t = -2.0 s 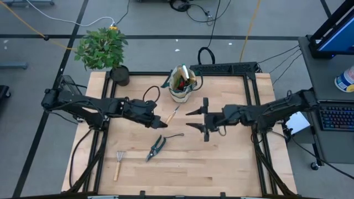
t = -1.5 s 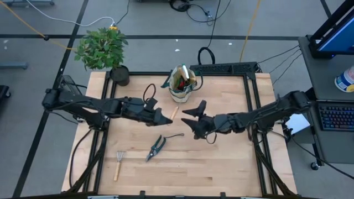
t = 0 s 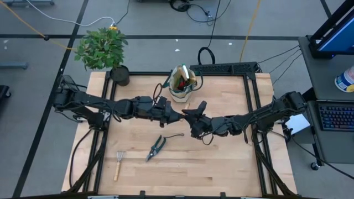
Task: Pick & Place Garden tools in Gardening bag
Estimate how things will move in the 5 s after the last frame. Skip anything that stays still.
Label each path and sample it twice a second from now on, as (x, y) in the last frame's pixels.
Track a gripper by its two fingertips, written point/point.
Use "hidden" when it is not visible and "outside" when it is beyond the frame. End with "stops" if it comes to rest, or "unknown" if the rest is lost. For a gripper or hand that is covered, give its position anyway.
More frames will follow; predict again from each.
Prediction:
small wooden-handled trowel: (186, 110) (187, 109) (188, 110) (189, 110) (189, 100) (189, 84) (189, 68) (178, 70) (177, 73) (176, 76) (176, 77)
robot's left gripper: (183, 117)/(184, 116) (183, 118)/(184, 117) (183, 117)/(184, 115) (183, 116)/(184, 116) (179, 127)/(179, 130) (172, 130)/(172, 134) (173, 120)/(173, 124) (170, 116)/(171, 120) (156, 108)/(157, 112) (149, 109)/(150, 113) (149, 110)/(149, 114)
robot's right gripper: (181, 114)/(182, 111) (181, 114)/(182, 111) (181, 115)/(182, 112) (182, 112)/(183, 110) (183, 105)/(184, 102) (181, 83)/(182, 81) (183, 64)/(185, 62) (171, 65)/(172, 63) (172, 70)/(173, 68) (170, 73)/(171, 71) (172, 73)/(175, 69)

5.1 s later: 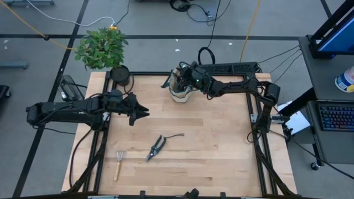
robot's left gripper: (149, 110)/(149, 114) (148, 110)/(149, 114) (146, 115)/(147, 119) (145, 125)/(146, 129) (137, 144)/(139, 145) (123, 164)/(126, 164) (119, 171)/(123, 171) (121, 174)/(123, 176) (116, 167)/(120, 169) (113, 167)/(117, 169) (113, 166)/(118, 168)
robot's right gripper: (173, 72)/(176, 68) (168, 81)/(170, 75) (168, 107)/(168, 101) (169, 121)/(169, 115) (173, 132)/(172, 126) (174, 132)/(173, 126) (173, 131)/(172, 125) (173, 131)/(172, 125) (173, 130)/(172, 124) (172, 128)/(172, 122) (172, 127)/(172, 121)

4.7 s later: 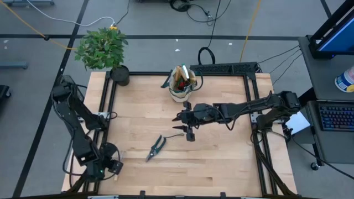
small wooden-handled rake: (118, 166) (118, 166) (118, 166) (118, 166) (118, 166) (118, 166) (124, 162) (132, 157) (143, 149) (154, 138) (159, 129)
robot's left gripper: (112, 167)/(116, 169) (114, 165)/(119, 167) (119, 160)/(123, 163) (115, 164)/(119, 168) (116, 168)/(120, 172) (115, 172)/(119, 175) (118, 174)/(120, 175) (128, 169)/(129, 170) (144, 158)/(145, 158) (158, 146)/(158, 145) (162, 137)/(163, 135)
robot's right gripper: (172, 127)/(172, 121) (172, 127)/(172, 121) (172, 127)/(172, 121) (172, 127)/(172, 121) (172, 127)/(172, 121) (172, 127)/(172, 121) (172, 127)/(172, 121) (172, 127)/(171, 121) (169, 130)/(167, 124) (170, 137)/(168, 131) (168, 134)/(166, 128)

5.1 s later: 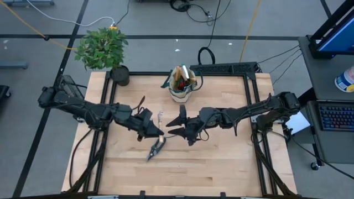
small wooden-handled rake: (160, 127) (164, 127) (164, 126) (164, 127) (165, 126) (165, 125) (166, 124) (169, 126) stops
robot's left gripper: (163, 135)/(164, 134) (167, 135)/(168, 134) (167, 135)/(168, 133) (167, 136)/(168, 134) (167, 136)/(168, 134) (169, 133)/(169, 131) (169, 133)/(170, 132) (171, 135)/(172, 133) (172, 134)/(172, 132) (172, 133)/(173, 132) (172, 132)/(174, 129)
robot's right gripper: (168, 133)/(166, 127) (165, 127)/(164, 122) (167, 127)/(165, 121) (166, 126)/(165, 121) (165, 127)/(164, 121) (165, 126)/(164, 121) (165, 129)/(164, 124) (163, 126)/(162, 120) (164, 127)/(163, 124) stops

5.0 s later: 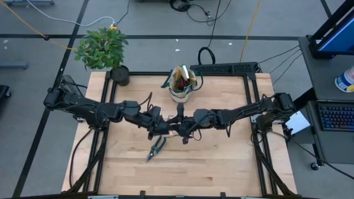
small wooden-handled rake: (170, 125) (171, 123) (171, 121) (172, 119) (173, 102) (175, 90) (176, 85) (177, 80) stops
robot's left gripper: (172, 132)/(174, 129) (173, 129)/(174, 127) (173, 129)/(174, 127) (173, 130)/(174, 124) (169, 122)/(167, 119) (156, 119)/(159, 120) (156, 120)/(159, 120) (154, 122)/(158, 123) (152, 115)/(152, 120) (149, 111)/(151, 118) (149, 109)/(151, 116)
robot's right gripper: (165, 126)/(164, 124) (165, 123)/(165, 120) (165, 122)/(165, 119) (166, 120)/(165, 117) (167, 107)/(167, 105) (169, 81)/(170, 79) (173, 73)/(174, 71) (169, 75)/(170, 73) (170, 76)/(171, 74) (172, 77)/(173, 76) (175, 80)/(176, 78)

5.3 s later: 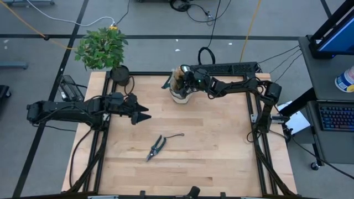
small wooden-handled rake: (177, 79) (170, 76) stops
robot's left gripper: (149, 109)/(151, 116) (149, 109)/(151, 116) (148, 109)/(151, 116) (148, 108)/(151, 116) (148, 108)/(151, 116) (148, 108)/(151, 116) (148, 107)/(151, 115) (148, 107)/(151, 115) (148, 112)/(150, 120) (147, 123)/(148, 131) (145, 129)/(146, 137)
robot's right gripper: (176, 79)/(178, 76) (175, 79)/(178, 75) (166, 70)/(169, 66) (166, 69)/(168, 65) (164, 78)/(167, 71) (165, 75)/(169, 67) (167, 77)/(170, 70) (167, 70)/(171, 62) (172, 109)/(170, 99) (169, 127)/(165, 118) (165, 136)/(161, 127)

